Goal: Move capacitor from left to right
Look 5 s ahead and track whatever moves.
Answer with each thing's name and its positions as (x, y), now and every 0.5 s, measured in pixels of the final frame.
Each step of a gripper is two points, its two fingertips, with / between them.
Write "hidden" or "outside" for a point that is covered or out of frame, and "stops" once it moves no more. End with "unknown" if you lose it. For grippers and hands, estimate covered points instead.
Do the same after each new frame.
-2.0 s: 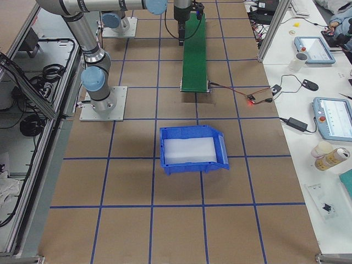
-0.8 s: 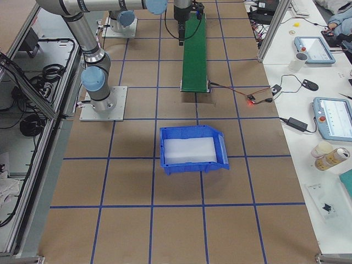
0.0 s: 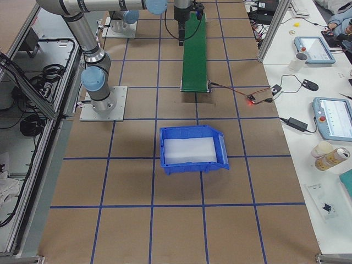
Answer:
robot's left gripper: outside outside outside/(179, 1) outside/(178, 1) outside/(179, 0) outside outside outside/(195, 2) (199, 10)/(199, 13) (199, 15)/(199, 17) (194, 5)/(195, 11)
robot's right gripper: (181, 35)/(181, 46) (182, 36)/(182, 46) (182, 37)/(182, 47) (181, 37)/(181, 47) (174, 43)/(172, 52) (174, 50)/(170, 56) (179, 50)/(177, 58) (179, 46)/(178, 55) (178, 43)/(177, 52) (173, 40)/(172, 49) (179, 37)/(178, 47)

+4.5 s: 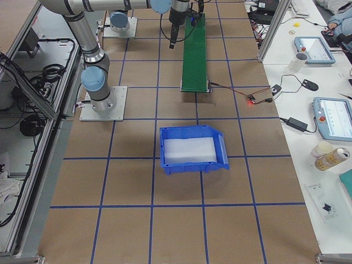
robot's left gripper: (199, 15)/(199, 17) (194, 5)/(195, 11) outside outside outside outside outside outside outside outside outside
robot's right gripper: (173, 40)/(172, 49) (179, 37)/(178, 47) (180, 36)/(178, 46) (182, 40)/(181, 50) (193, 47)/(193, 57) (197, 53)/(197, 64) (197, 53)/(198, 64) (197, 54)/(198, 65) (200, 55)/(201, 66) stops

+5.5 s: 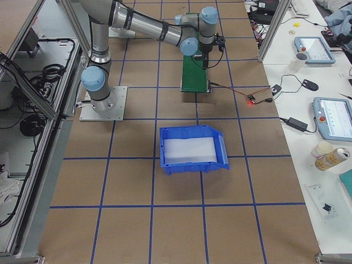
small dark capacitor: hidden (197, 65) (197, 67) (197, 71) (198, 76) (205, 84) (209, 97) (204, 121) (200, 145) (198, 151) (196, 152)
robot's right gripper: (204, 58)/(204, 69) (202, 59)/(202, 70) (197, 62)/(197, 73) (197, 65)/(197, 75) (198, 70)/(199, 78) (199, 79)/(199, 83) (211, 93)/(211, 97) (206, 127)/(206, 132) (199, 147)/(200, 153) (199, 144)/(200, 154) (202, 115)/(205, 129)

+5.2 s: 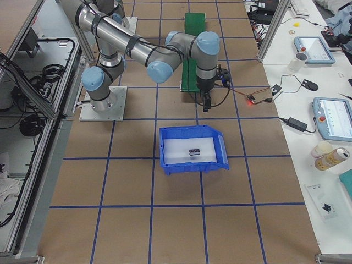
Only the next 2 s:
robot's right gripper: (203, 98)/(206, 111) (201, 68)/(203, 80) (196, 52)/(197, 63) (196, 49)/(197, 60) (196, 45)/(197, 56)

